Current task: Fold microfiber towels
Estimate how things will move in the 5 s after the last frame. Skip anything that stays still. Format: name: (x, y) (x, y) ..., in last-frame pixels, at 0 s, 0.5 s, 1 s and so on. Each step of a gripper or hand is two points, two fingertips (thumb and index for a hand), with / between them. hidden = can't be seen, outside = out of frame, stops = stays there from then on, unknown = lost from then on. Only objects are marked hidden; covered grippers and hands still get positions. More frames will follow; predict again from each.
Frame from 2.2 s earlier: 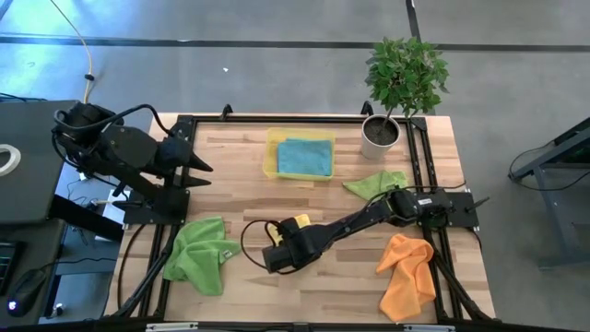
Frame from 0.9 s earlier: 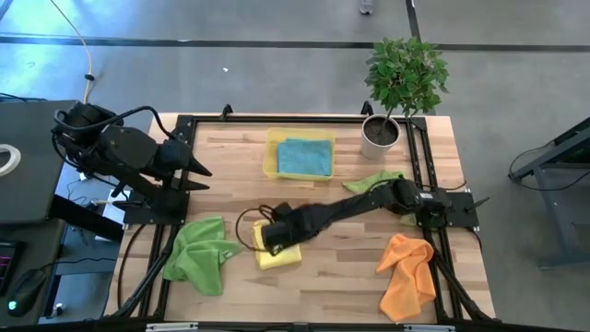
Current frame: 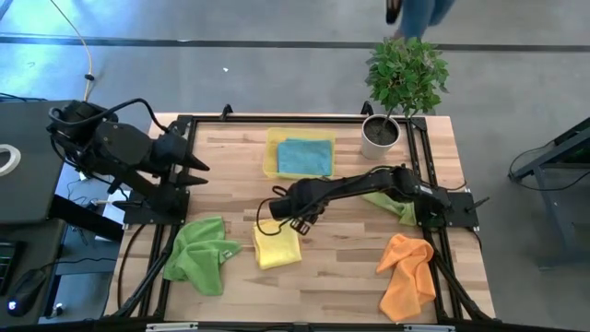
yellow microfiber towel: (277, 243) (277, 243) (277, 243) (277, 243) (277, 243) (277, 243) (277, 243) (279, 239) (287, 200) (295, 161) (295, 157)
hand on the left: outside outside (512, 200)/(523, 206) (537, 301)/(551, 311) outside outside outside outside outside outside (261, 327)/(261, 318)
hand on the right: outside (515, 27)/(518, 30) outside (481, 197)/(473, 189) outside outside outside outside outside outside outside
robot's left gripper: (210, 171)/(209, 182) (225, 172)/(225, 182) (241, 181)/(242, 191) (247, 208)/(247, 217) (268, 223)/(268, 231) (273, 217)/(274, 230) (277, 222)/(276, 235) (277, 225)/(277, 225) (293, 185)/(293, 185) (297, 150)/(297, 151) (302, 148)/(302, 149)
robot's right gripper: (315, 210)/(320, 203) (323, 213)/(329, 207) (300, 213)/(304, 208) (309, 218)/(313, 212) (320, 225)/(324, 220) (338, 226)/(342, 220) (342, 224)/(346, 218) (348, 221)/(353, 215) (362, 203)/(368, 198) (366, 187)/(372, 182) (365, 185)/(372, 181)

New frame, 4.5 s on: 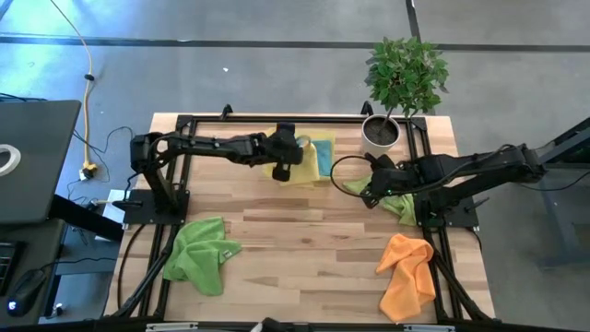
light green microfiber towel: (386, 194) (386, 194) (386, 194) (386, 194) (386, 194) (386, 194) (386, 194) (383, 194) (365, 196) (350, 206) (335, 216)
robot's left gripper: (297, 150)/(297, 151) (302, 148)/(302, 149) (303, 142)/(303, 143) (302, 140)/(301, 145) (305, 140)/(304, 152) (309, 148)/(309, 159) (312, 127)/(314, 139) (316, 135)/(317, 148) (300, 161)/(299, 173) (303, 198)/(296, 211) (313, 215)/(306, 230)
robot's right gripper: (366, 187)/(372, 182) (365, 185)/(372, 181) (365, 185)/(372, 181) (365, 185)/(372, 181) (379, 187)/(388, 185) (381, 192)/(390, 190) (379, 193)/(385, 191) (380, 193)/(380, 193) (353, 189)/(353, 189) (343, 191)/(343, 191) (330, 204)/(330, 204)

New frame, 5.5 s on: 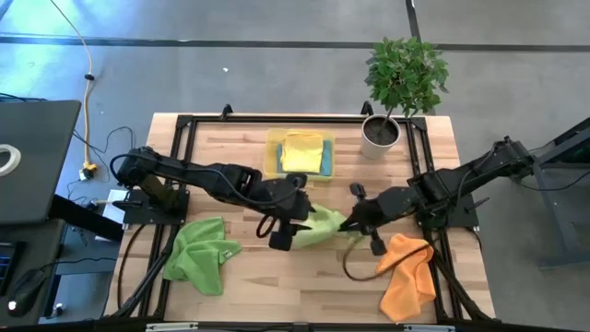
light green microfiber towel: (320, 227) (330, 237) (330, 235) (330, 232) (330, 230) (329, 230) (329, 231) (329, 231) (339, 235) (337, 232) (334, 242)
robot's left gripper: (315, 214)/(312, 229) (325, 220)/(322, 234) (309, 227)/(308, 241) (303, 234)/(303, 248) (307, 225)/(308, 239) (300, 225)/(300, 239) (297, 227)/(296, 241) (295, 226)/(293, 240) (320, 230)/(315, 245) (340, 217)/(339, 232) (350, 224)/(346, 239)
robot's right gripper: (338, 230)/(338, 230) (333, 219)/(333, 219) (336, 217)/(337, 217) (351, 216)/(356, 207) (357, 228)/(365, 221) (342, 249)/(350, 244) (346, 250)/(355, 246) (362, 251)/(362, 251) (369, 253)/(369, 253) (353, 209)/(353, 209) (355, 244)/(355, 244)

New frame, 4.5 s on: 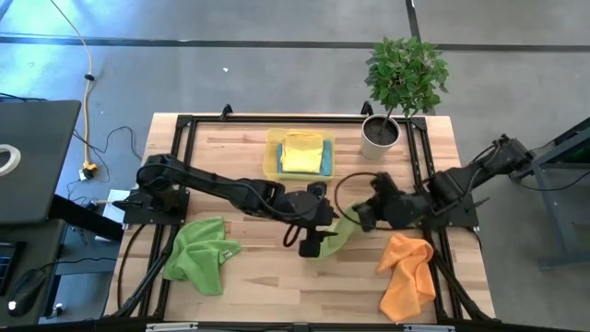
light green microfiber towel: (337, 232) (334, 242) (331, 252) (340, 259) (346, 269) (347, 271) (338, 269) (337, 275) (332, 273) (337, 268) (340, 274)
robot's left gripper: (340, 217)/(339, 232) (350, 224)/(346, 239) (353, 236)/(347, 250) (363, 238)/(355, 253) (361, 243)/(353, 257) (360, 250)/(350, 265) (356, 265)/(346, 278) (340, 267)/(330, 280) (324, 270)/(315, 281) (352, 249)/(345, 263) (358, 260)/(348, 274)
robot's right gripper: (353, 209)/(353, 209) (355, 244)/(355, 244) (355, 244)/(355, 244) (363, 263)/(363, 263) (365, 256)/(365, 256) (358, 254)/(358, 254) (352, 247)/(352, 247) (361, 261)/(361, 261) (352, 244)/(352, 244) (359, 256)/(359, 256) (359, 257)/(359, 257)

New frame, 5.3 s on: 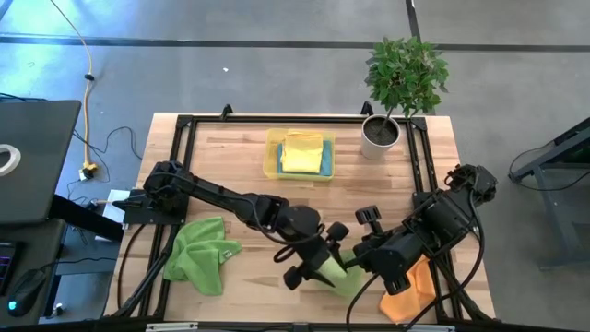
light green microfiber towel: (339, 273) (339, 272) (340, 274) (340, 277) (339, 279) (335, 281) (330, 294) (333, 275) (336, 255) (336, 246) (337, 242)
robot's left gripper: (346, 275)/(334, 287) (340, 268)/(330, 280) (354, 263)/(344, 278) (355, 260)/(346, 274) (351, 268)/(341, 282) (343, 276)/(332, 289) (329, 294)/(316, 305) (329, 249)/(322, 263) (300, 227)/(300, 241) (294, 235)/(298, 248) (305, 233)/(310, 246)
robot's right gripper: (359, 256)/(359, 256) (358, 255)/(358, 255) (362, 260)/(362, 260) (357, 263)/(357, 263) (351, 266)/(351, 266) (345, 269)/(345, 269) (361, 258)/(361, 258) (348, 237)/(348, 237) (352, 213)/(352, 213) (339, 205)/(339, 205) (362, 204)/(361, 192)

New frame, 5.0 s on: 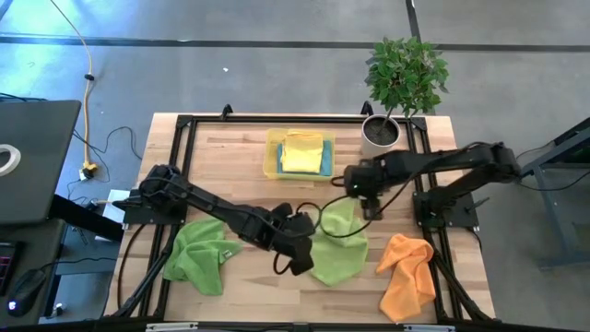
light green microfiber towel: (337, 242) (338, 242) (334, 240) (327, 236) (320, 231) (319, 231) stops
robot's left gripper: (305, 233)/(310, 246) (325, 250)/(327, 263) (310, 251)/(312, 264) (290, 234)/(290, 246) (280, 213)/(278, 224) (282, 217)/(280, 229) (274, 236)/(273, 250) (266, 252)/(267, 266) (262, 260)/(266, 274) (265, 254)/(269, 268) (274, 237)/(278, 251)
robot's right gripper: (362, 204)/(361, 192) (366, 222)/(364, 212) (359, 232)/(357, 223) (346, 229)/(347, 222) (346, 244)/(349, 240) (347, 250)/(346, 243) (352, 243)/(351, 237) (348, 247)/(346, 241) (346, 247)/(344, 241) (348, 250)/(348, 250) (347, 248)/(347, 248)

